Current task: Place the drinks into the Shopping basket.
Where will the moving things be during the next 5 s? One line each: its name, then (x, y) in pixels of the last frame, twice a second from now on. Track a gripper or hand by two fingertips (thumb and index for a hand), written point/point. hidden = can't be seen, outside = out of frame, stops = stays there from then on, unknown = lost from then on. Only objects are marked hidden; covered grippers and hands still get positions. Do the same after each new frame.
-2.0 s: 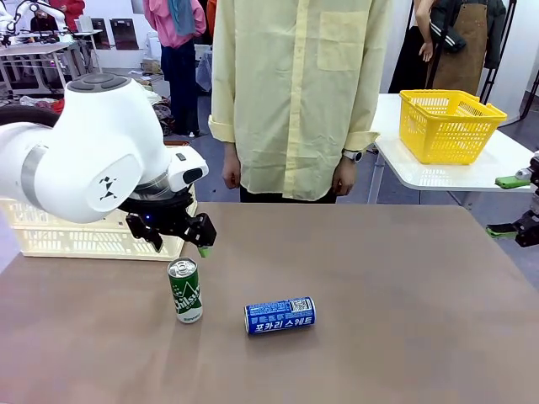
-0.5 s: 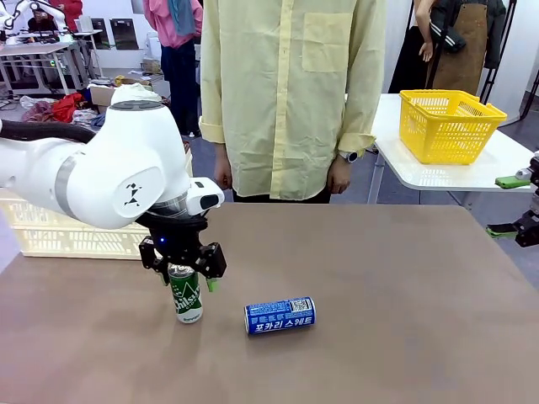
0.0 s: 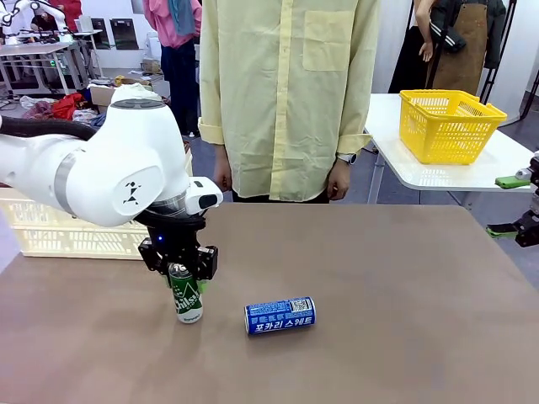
green cider can: (185, 292) (182, 287) (134, 217) (114, 187) (90, 157) (87, 127) (121, 151) (124, 171) (125, 169) (135, 189) (142, 204)
robot's left gripper: (202, 289)/(172, 283) (198, 288)/(173, 284) (150, 196)/(122, 196) (134, 183)/(107, 184) (105, 158)/(78, 152) (84, 99)/(60, 98) (131, 144)/(110, 144) (135, 169)/(113, 170) (137, 168)/(115, 168) (150, 190)/(130, 188) (153, 204)/(133, 202)

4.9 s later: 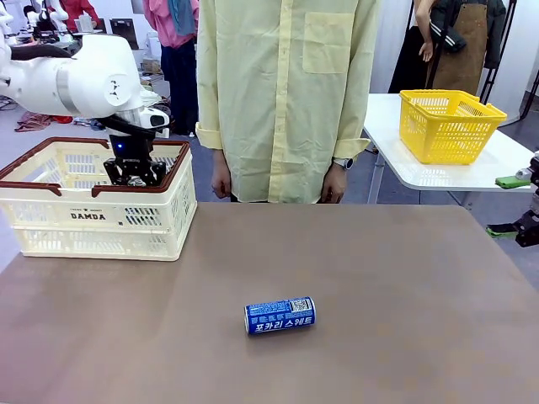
green cider can: (141, 203) (143, 210) (144, 217) (145, 221) stops
hand on the left: (227, 194)/(222, 197) (227, 191)/(222, 194) (227, 187)/(222, 191) (228, 184)/(223, 187) (229, 181)/(224, 184) (229, 183)/(224, 186) (229, 186)/(224, 190) (229, 188)/(224, 192) stops
hand on the right: (323, 199)/(327, 204) (322, 195)/(326, 200) (320, 191)/(324, 196) (319, 187)/(324, 192) (321, 185)/(325, 190) (321, 188)/(325, 193) (323, 192)/(327, 197) (325, 193)/(329, 198) stops
robot's left gripper: (152, 202)/(132, 199) (153, 211)/(134, 208) (155, 208)/(130, 205) (153, 200)/(120, 198) (135, 163)/(100, 163) (103, 82)/(79, 106) outside outside outside outside outside

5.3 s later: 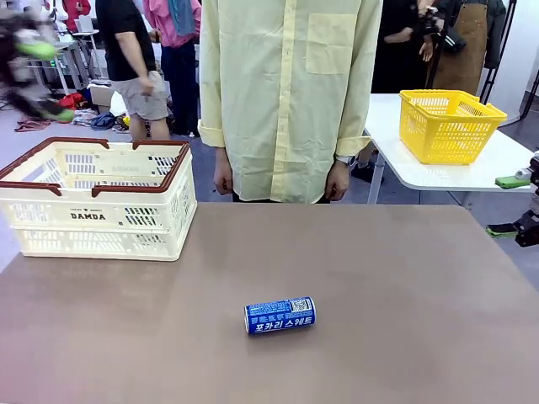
robot's left gripper: (62, 65)/(76, 119) (212, 185)/(186, 209) (276, 266)/(235, 262) (282, 284)/(240, 274) (283, 287)/(241, 276) (287, 293)/(273, 258) (280, 286)/(284, 248) (285, 288)/(288, 252) (283, 318)/(285, 283) (289, 330)/(290, 296) (290, 328)/(289, 295)

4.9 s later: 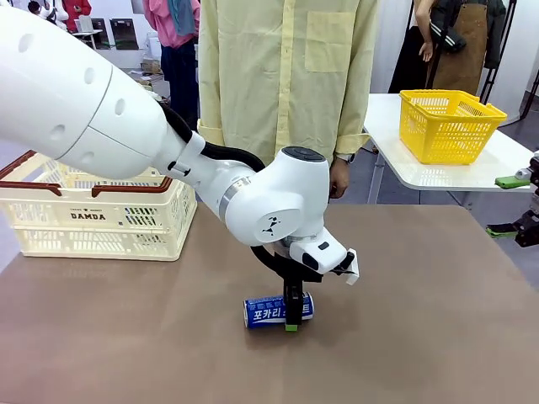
blue Pocari Sweat can: (279, 311) (279, 311) (276, 310) (273, 282) (262, 212) (228, 162) (171, 141) (115, 121) (37, 137) (37, 152) (41, 154)
robot's left gripper: (290, 327)/(289, 295) (285, 330)/(285, 306) (279, 333)/(279, 314) (281, 309)/(281, 291) (273, 231)/(278, 213) (259, 192)/(263, 177) (259, 192)/(263, 178) (149, 132)/(144, 128) (58, 138)/(40, 141) (61, 146)/(41, 150) (67, 150)/(48, 153)

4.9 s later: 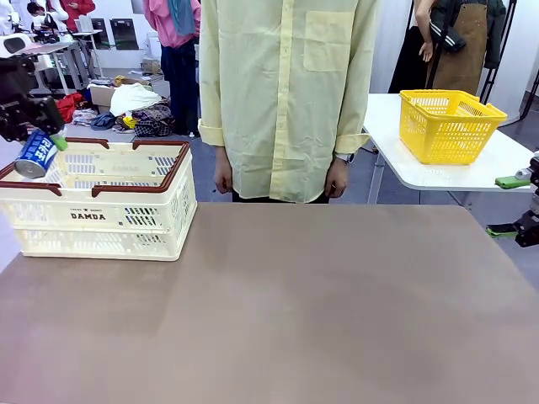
blue Pocari Sweat can: (37, 153) (59, 157) (72, 167) (76, 176) (80, 184) (82, 193) (85, 204) (90, 214) (96, 224) (99, 231) (99, 231)
robot's left gripper: (63, 149)/(43, 152) (84, 150)/(67, 153) (88, 167)/(71, 170) (93, 173)/(75, 176) (96, 191)/(78, 192) (96, 189)/(76, 190) (99, 188)/(71, 189) (98, 179)/(65, 181) (91, 127)/(63, 144) (5, 58)/(21, 104) outside/(10, 139)

